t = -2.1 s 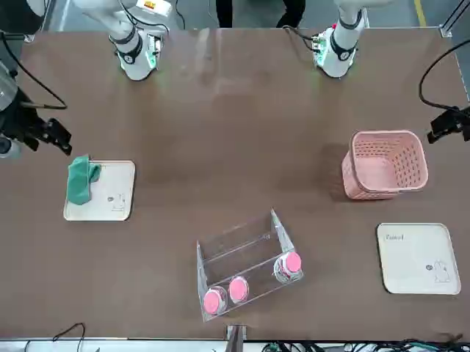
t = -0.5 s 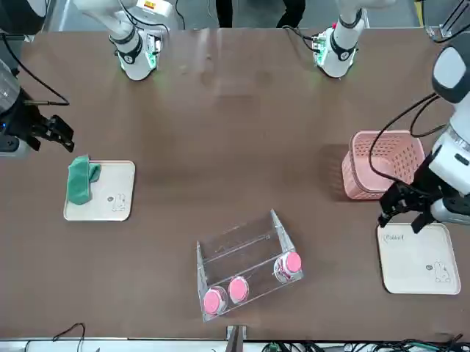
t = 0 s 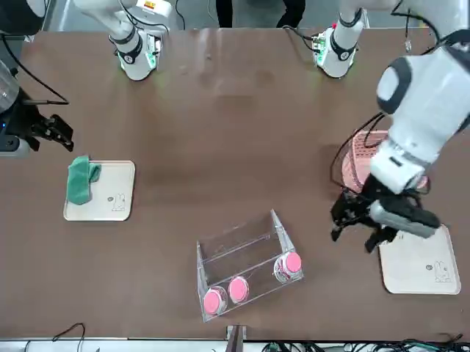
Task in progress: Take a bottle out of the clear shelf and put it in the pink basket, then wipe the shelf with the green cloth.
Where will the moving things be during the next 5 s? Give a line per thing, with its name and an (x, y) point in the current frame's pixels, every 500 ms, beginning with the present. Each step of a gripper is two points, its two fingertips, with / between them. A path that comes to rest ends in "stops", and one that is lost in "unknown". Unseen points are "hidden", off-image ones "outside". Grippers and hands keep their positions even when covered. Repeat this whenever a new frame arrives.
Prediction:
white bottle with pink cap: (287, 267) (287, 267) (287, 267) (287, 267) (287, 267) (287, 268) (288, 268) (289, 268) (293, 265) (310, 249) (342, 213)
right gripper: (333, 240)/(369, 252) (287, 254)/(319, 270) (280, 261)/(309, 276) (280, 264)/(309, 280) (281, 266)/(306, 280) (282, 267)/(304, 279) (283, 268)/(303, 279) (286, 269)/(302, 278) (290, 267)/(307, 276) (308, 252)/(326, 261) (341, 217)/(361, 226)

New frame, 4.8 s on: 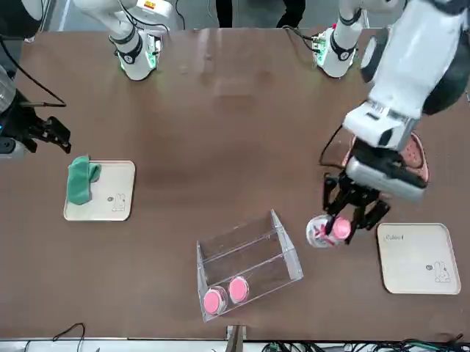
white bottle with pink cap: (328, 231) (363, 186) (390, 148) (399, 139) (406, 155) (407, 161) (397, 163) (391, 165) (389, 166) stops
green cloth: (81, 180) (81, 180) (81, 180) (81, 180) (81, 180) (81, 180) (81, 180) (81, 180) (82, 180) (84, 180) (92, 189)
left gripper: (68, 154)/(70, 147) (64, 154)/(66, 147) (49, 161)/(59, 151) (36, 181)/(53, 163) (46, 193)/(58, 175) (56, 194)/(66, 179) (64, 195)/(73, 181) (69, 193)/(79, 180) (75, 191)/(82, 183) (81, 190)/(83, 187) (90, 195)/(92, 192)
right gripper: (327, 234)/(347, 244) (362, 190)/(381, 200) (388, 155)/(407, 163) (398, 147)/(415, 154) (405, 157)/(420, 166) (409, 156)/(421, 169) (401, 154)/(410, 169) (395, 153)/(403, 168) (394, 153)/(401, 167) stops

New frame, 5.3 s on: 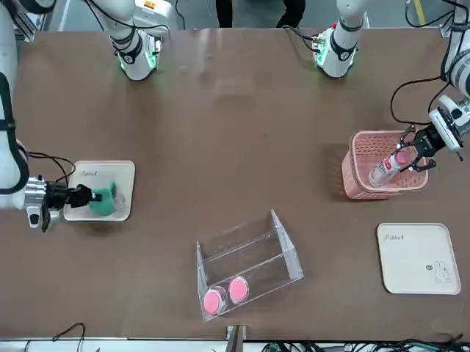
green cloth: (103, 200) (113, 199) (124, 207) (140, 212) (168, 211) (190, 212) (202, 218) (209, 227) (202, 232) (193, 238) (195, 237)
left gripper: (100, 199)/(102, 197) (110, 195)/(112, 192) (124, 199)/(126, 196) (141, 203)/(144, 200) (169, 205)/(171, 203) (191, 206)/(193, 204) (203, 212)/(205, 211) (209, 220)/(211, 219) (201, 227)/(204, 225) (192, 234)/(195, 232) (194, 233)/(196, 231)
right gripper: (393, 154)/(401, 171) (401, 144)/(414, 174) (407, 158)/(427, 186) (411, 171)/(438, 197) (411, 176)/(442, 192) (406, 166)/(439, 171) (403, 156)/(436, 155) (405, 151)/(439, 150) (402, 149)/(436, 146) (397, 144)/(431, 142) (405, 140)/(439, 136)

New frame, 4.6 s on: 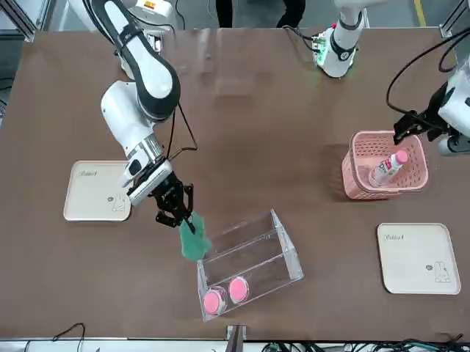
green cloth: (195, 238) (195, 237) (198, 238) (210, 248) (216, 260) (220, 265) (225, 265) (223, 269) (228, 263) (227, 263) (223, 268)
left gripper: (192, 234)/(195, 232) (194, 233)/(197, 231) (198, 234)/(201, 231) (210, 243)/(212, 241) (216, 255)/(218, 253) (220, 259)/(222, 257) (225, 261)/(227, 259) (223, 265)/(225, 263) (231, 258)/(233, 256) (227, 260)/(229, 258) (222, 265)/(224, 263)
right gripper: (396, 144)/(430, 141) (407, 140)/(441, 135) (414, 137)/(448, 131) (405, 139)/(439, 135) (400, 142)/(434, 139) (400, 143)/(433, 140) (396, 143)/(430, 140) (396, 144)/(431, 141) (397, 145)/(431, 143) (398, 146)/(432, 143) (402, 147)/(437, 143)

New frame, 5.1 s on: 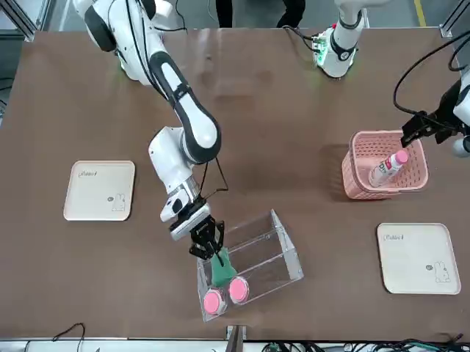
green cloth: (222, 268) (228, 263) (228, 268) (231, 268) (239, 264) (244, 260) (253, 253) (245, 260) (237, 267) (229, 271) (242, 264)
left gripper: (221, 266)/(223, 264) (228, 261)/(231, 259) (228, 267)/(230, 264) (231, 267)/(234, 265) (240, 261)/(242, 259) (246, 257)/(248, 255) (255, 249)/(257, 247) (246, 259)/(248, 257) (236, 269)/(238, 267) (228, 274)/(230, 271) (242, 262)/(244, 260)
right gripper: (403, 147)/(438, 143) (408, 149)/(442, 144) (414, 149)/(448, 144) (416, 150)/(450, 144) (413, 149)/(448, 143) (410, 145)/(445, 140) (410, 143)/(444, 139) (410, 141)/(445, 136) stops

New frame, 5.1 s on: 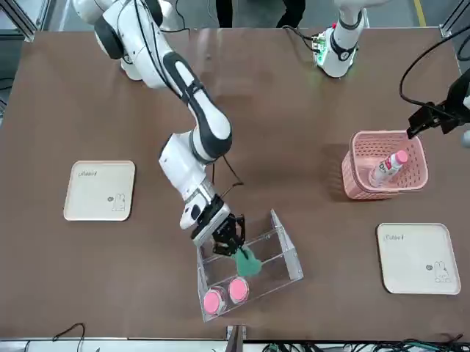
green cloth: (246, 262) (255, 255) (264, 248) (244, 258) (228, 263) (237, 245) (244, 213) (242, 198) (237, 214) (237, 224) (240, 232)
left gripper: (246, 259)/(248, 257) (254, 252)/(257, 250) (263, 246)/(265, 243) (242, 257)/(245, 255) (227, 263)/(229, 260) (238, 244)/(240, 241) (246, 210)/(248, 208) (245, 195)/(247, 192) (240, 210)/(243, 208) (240, 221)/(242, 219) (243, 229)/(245, 226)
right gripper: (409, 139)/(444, 133) (407, 138)/(442, 134) (404, 138)/(439, 134) stops

